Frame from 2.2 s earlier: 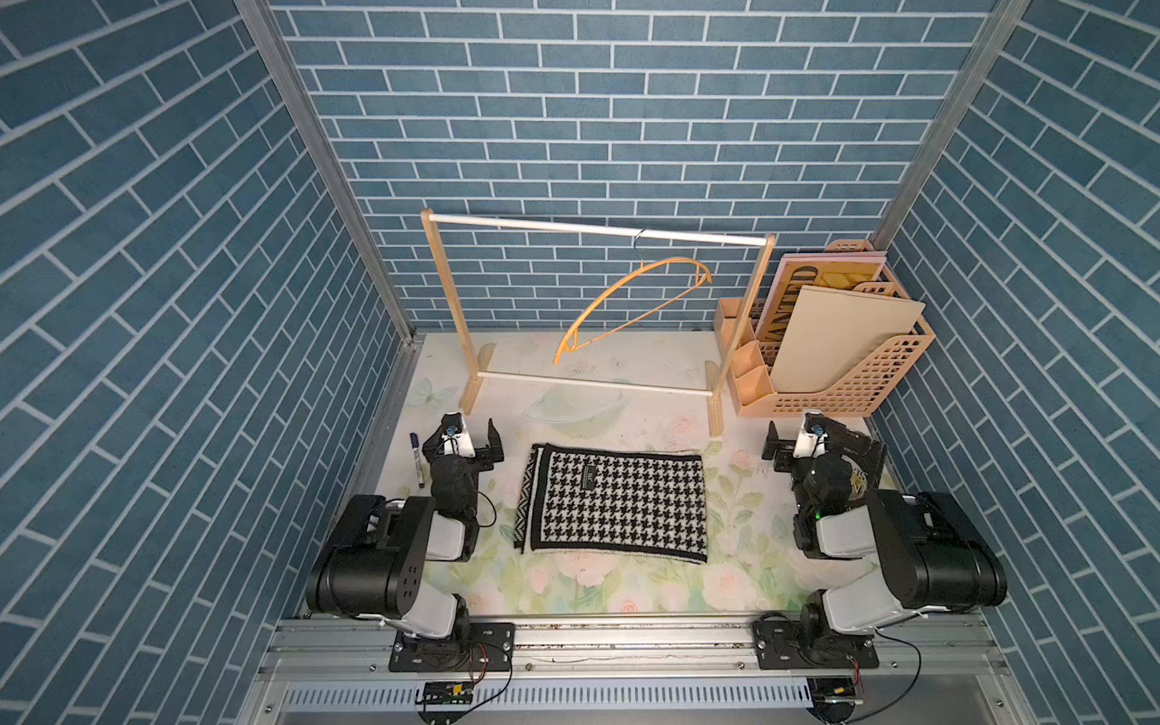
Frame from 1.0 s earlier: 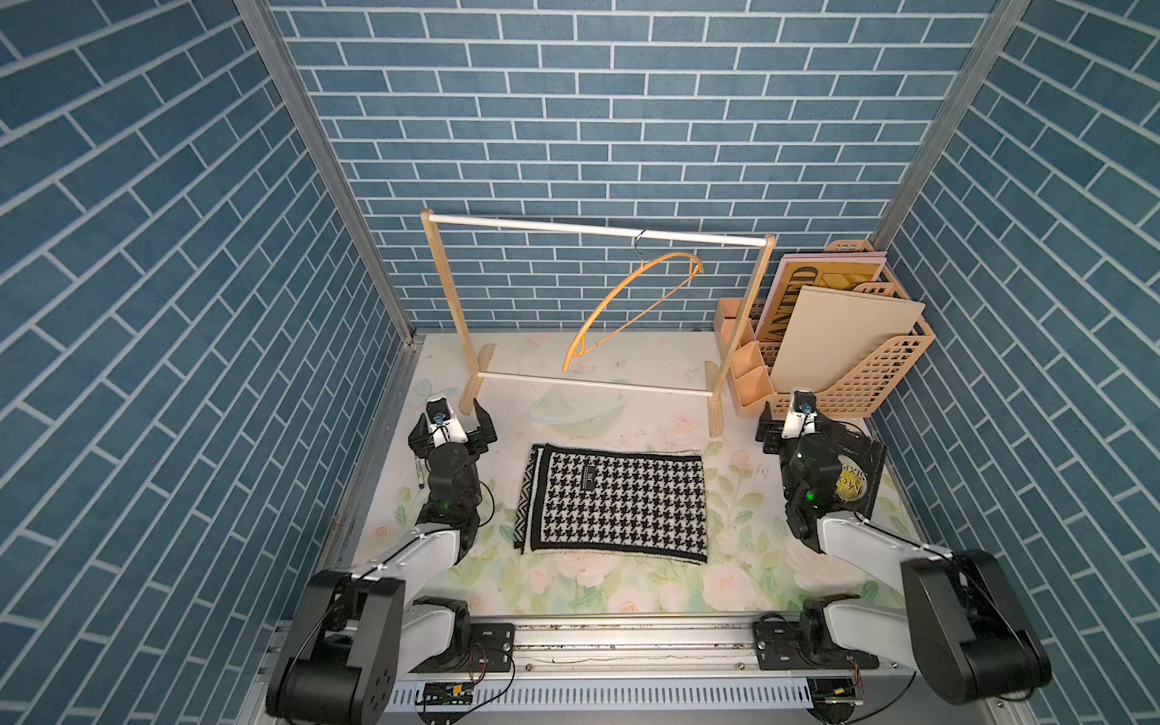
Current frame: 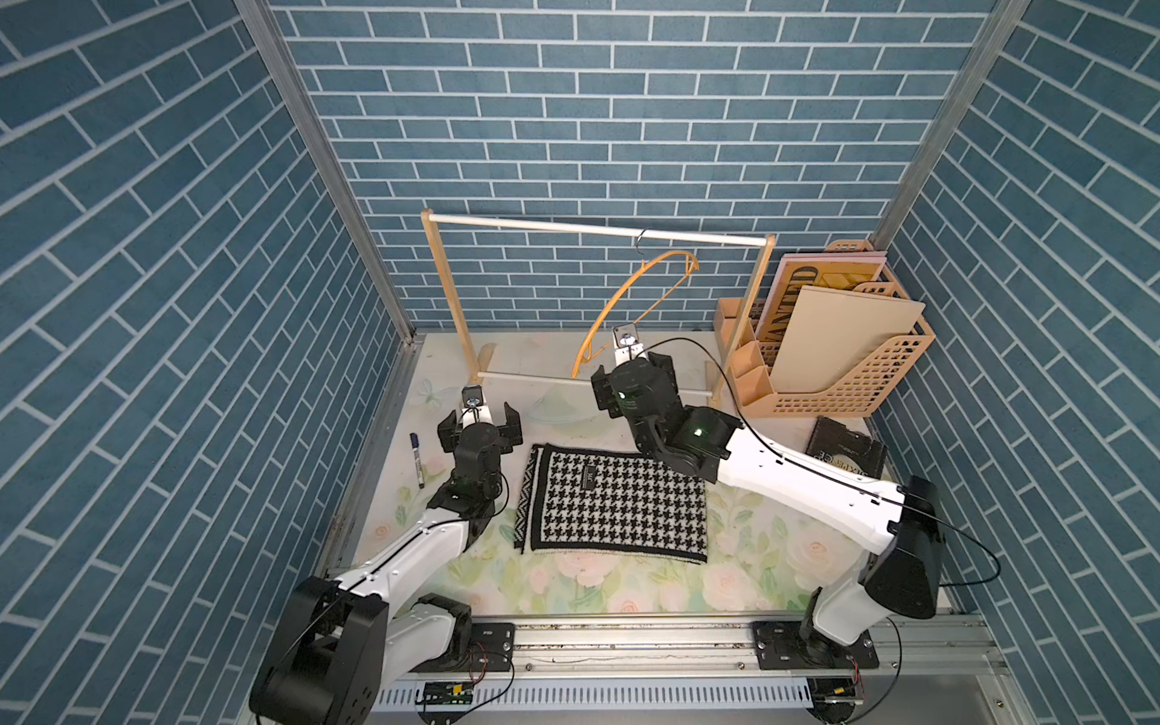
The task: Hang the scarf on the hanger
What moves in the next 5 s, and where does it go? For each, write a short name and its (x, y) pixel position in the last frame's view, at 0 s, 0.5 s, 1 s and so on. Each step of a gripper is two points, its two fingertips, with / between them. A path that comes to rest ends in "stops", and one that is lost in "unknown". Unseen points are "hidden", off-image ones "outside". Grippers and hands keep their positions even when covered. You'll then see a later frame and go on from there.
robot's right gripper: (601, 368)/(647, 356) (561, 361)/(608, 350) (555, 350)/(601, 343) (564, 346)/(603, 342) (575, 341)/(607, 341) (589, 340)/(610, 341) (600, 344)/(611, 345) (616, 342)/(623, 343) (623, 343)/(628, 344) (634, 333)/(640, 333) (641, 359)/(647, 357)

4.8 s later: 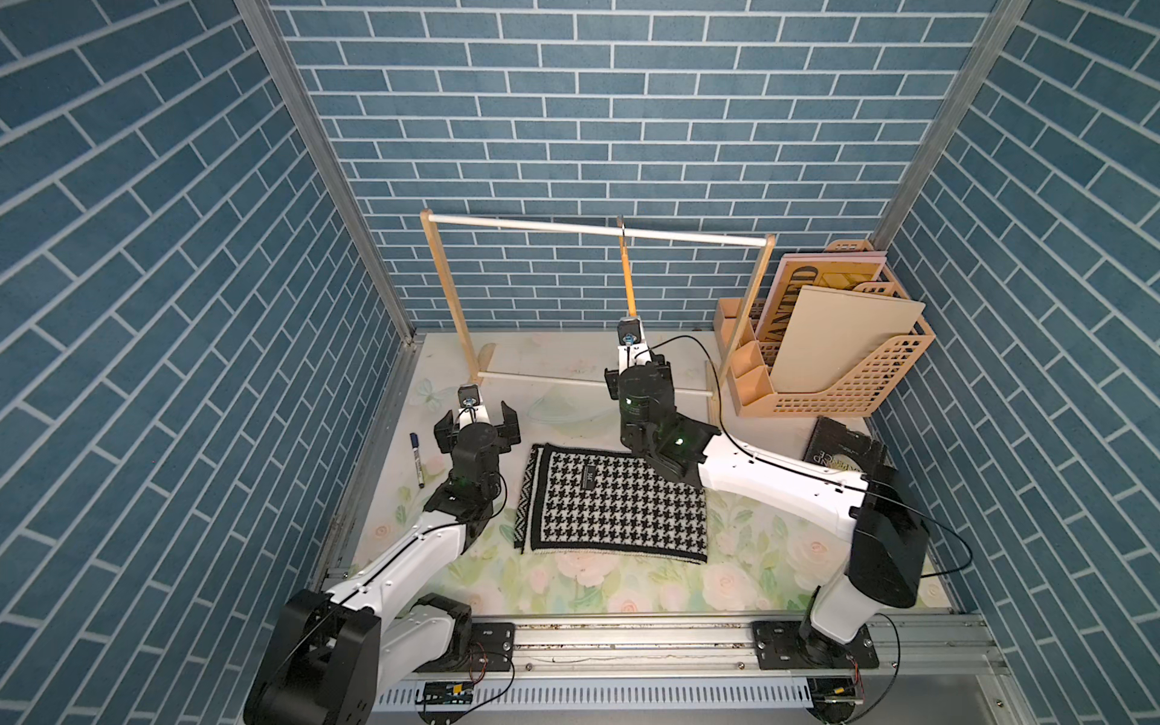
orange wooden hanger: (629, 294) (624, 346) (607, 391) (607, 390) (608, 389) (608, 389) (604, 391) (604, 391) (603, 392) (597, 395) (594, 401)
robot's left gripper: (454, 412)/(503, 404) (473, 386)/(525, 375) (537, 382)/(584, 367) (563, 348)/(607, 329) (573, 343)/(603, 331) (582, 342)/(607, 331) (580, 345)/(611, 331) (584, 344)/(605, 334) (584, 345)/(608, 333) (571, 351)/(614, 333) (573, 362)/(618, 346)
robot's right gripper: (634, 341)/(640, 341) (644, 397)/(650, 395) (625, 433)/(630, 431) (621, 428)/(626, 426) (617, 427)/(623, 426) (617, 425)/(622, 424) (612, 427)/(617, 425) (612, 426)/(617, 425) (612, 426)/(617, 425) (605, 428)/(611, 427) (600, 432)/(605, 430)

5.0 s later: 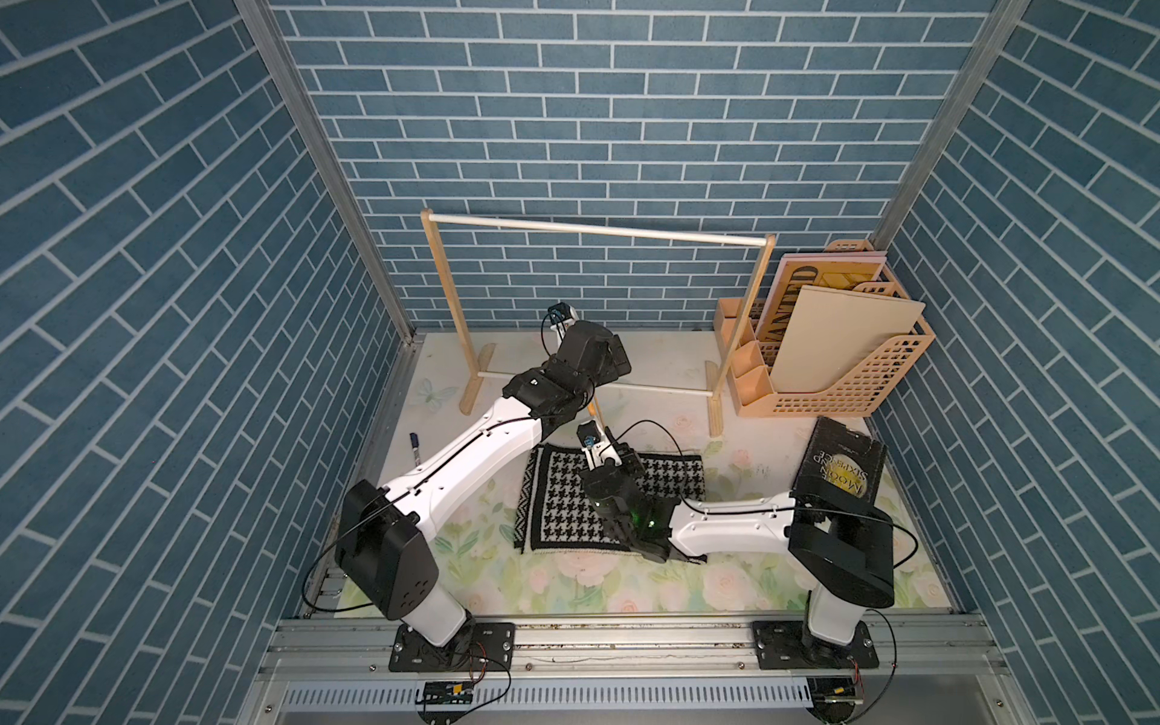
orange wooden hanger: (594, 401) (592, 401) (591, 401) (591, 401) (591, 401) (592, 399) (590, 405) (602, 433) (634, 486) (625, 517) (622, 509)
robot's left gripper: (573, 362)/(618, 346) (570, 362)/(601, 349) (563, 364)/(592, 349) (564, 359)/(583, 349) (561, 361)/(581, 350) (567, 354)/(572, 351) (569, 353)/(574, 350) (577, 361)/(583, 359) (638, 430)/(645, 431) (620, 467)/(626, 466) (615, 462)/(621, 461)
robot's right gripper: (600, 432)/(605, 430) (599, 433)/(604, 431) (599, 432)/(603, 430) (599, 432)/(604, 430) (600, 433)/(604, 430) (602, 430)/(607, 428) (594, 433)/(617, 423) (631, 466)/(676, 443) (703, 480)/(741, 481) (692, 506)/(723, 509) (683, 512)/(711, 515)

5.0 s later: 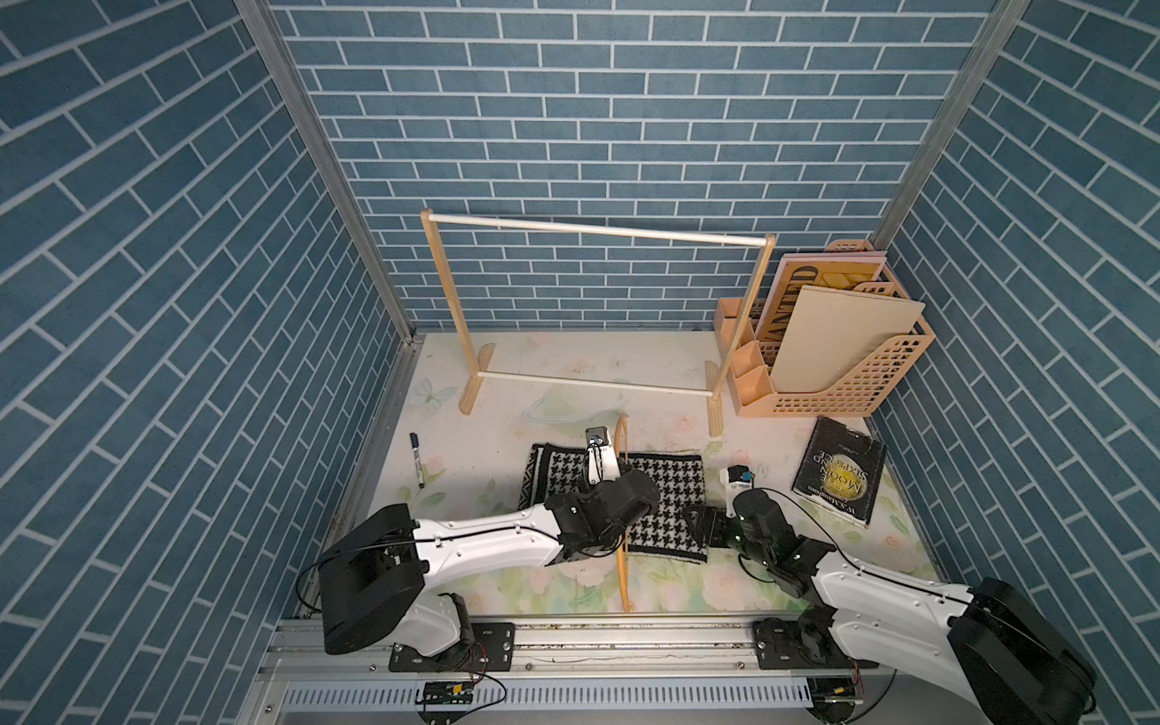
black and white houndstooth scarf: (613, 502) (613, 502) (611, 502) (604, 497) (587, 495) (582, 493) (590, 493) (584, 489) (573, 488) stops
robot's right gripper: (683, 512)/(711, 515) (680, 514)/(706, 517) (678, 521)/(679, 521) (650, 489)/(651, 489) (600, 493)/(600, 492) (595, 510)/(604, 498) (621, 521)/(632, 505) (629, 492)/(630, 491) (587, 498)/(588, 497) (578, 512)/(579, 511) (572, 516)/(572, 515)

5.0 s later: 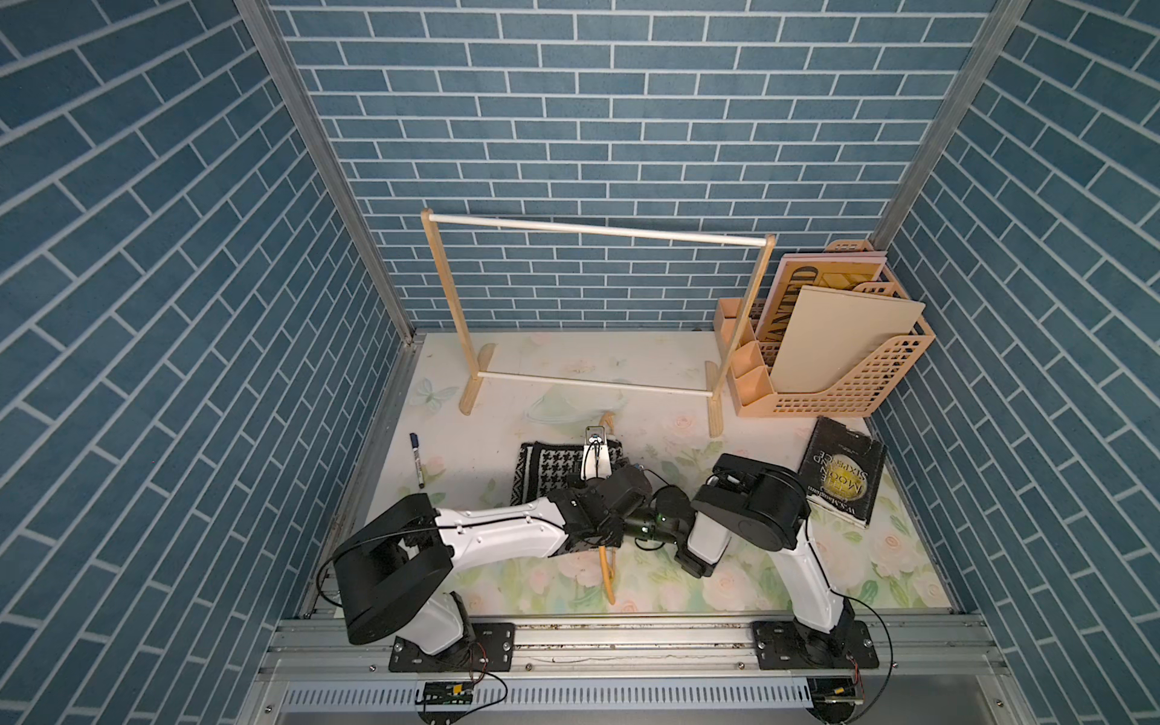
orange wooden hanger: (607, 506) (609, 502) (618, 500) (623, 495) (625, 495) (626, 494) (629, 490) (635, 486) (640, 481) stops
black and white houndstooth scarf: (569, 491) (571, 488) (578, 486) (585, 484) (587, 484) (588, 483) (590, 480) (596, 477) (602, 473) stops
robot's left gripper: (597, 461)/(603, 461) (609, 456)/(615, 457) (613, 455)/(619, 455) (614, 452)/(620, 452) (615, 452)/(621, 452) (616, 452)/(621, 451) (621, 448)/(627, 447) (625, 446)/(630, 446) (634, 440)/(640, 439) stops
robot's right gripper: (572, 516)/(573, 515) (585, 518)/(598, 505) (613, 544)/(631, 526) (668, 483)/(668, 483) (632, 445)/(633, 445) (605, 459)/(605, 459) (618, 472)/(618, 472) (648, 491)/(664, 483) (644, 532)/(666, 523) stops

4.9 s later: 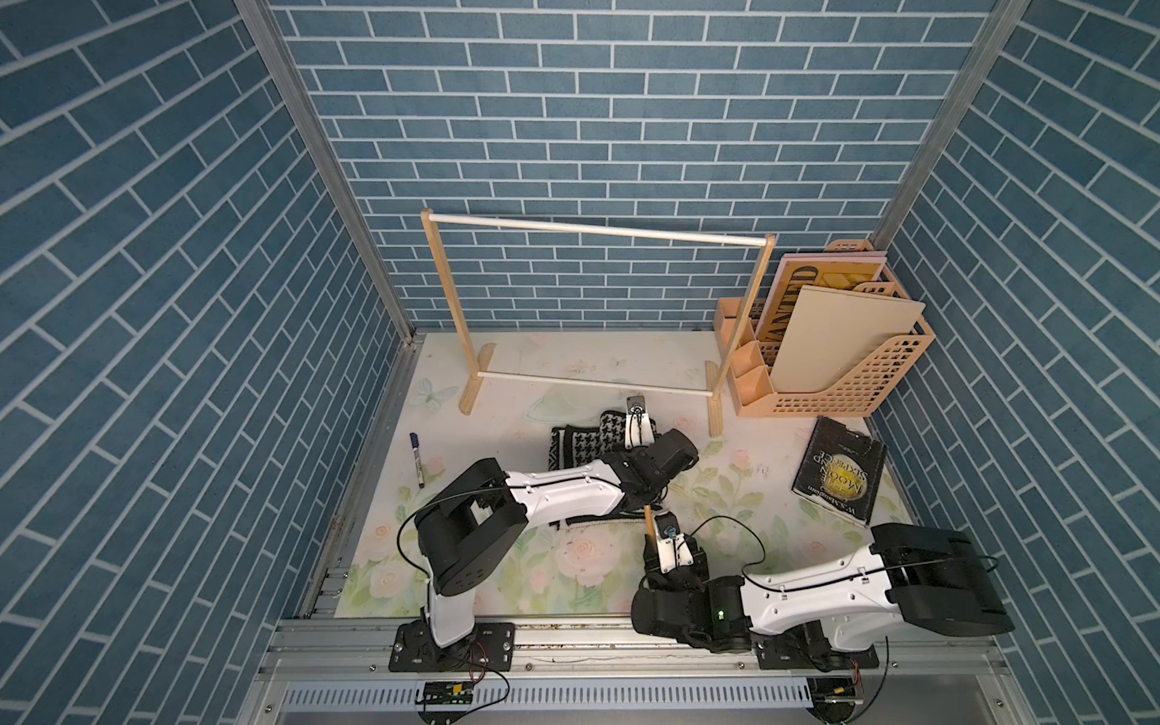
robot's left gripper: (637, 437)/(643, 437) (637, 437)/(643, 437) (637, 437)/(643, 437) (637, 437)/(643, 437) (637, 437)/(643, 437) (617, 447)/(663, 446) (630, 449)/(677, 456) (623, 437)/(673, 446) (562, 456)/(607, 453) (592, 457)/(632, 453) (618, 451)/(620, 451)

